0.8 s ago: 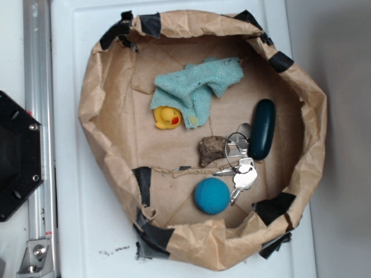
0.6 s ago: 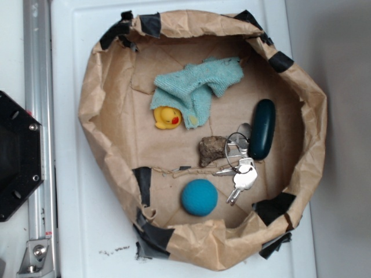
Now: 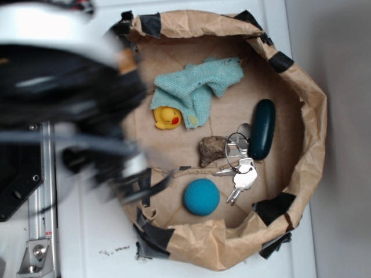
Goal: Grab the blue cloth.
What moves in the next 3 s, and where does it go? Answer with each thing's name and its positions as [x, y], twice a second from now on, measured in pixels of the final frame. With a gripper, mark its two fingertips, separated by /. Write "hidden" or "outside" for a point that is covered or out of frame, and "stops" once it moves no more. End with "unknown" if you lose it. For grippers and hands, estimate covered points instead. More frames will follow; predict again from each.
light blue cloth: [194, 88] [194, 88] [195, 89] [196, 89] [197, 93] [199, 87] [200, 83]
robot's right gripper: [99, 69]/[125, 141] [160, 58]/[193, 108] [167, 46]/[199, 89] [170, 44]/[200, 86] [194, 64]/[212, 93] [189, 73]/[199, 89] [217, 101]/[223, 120]

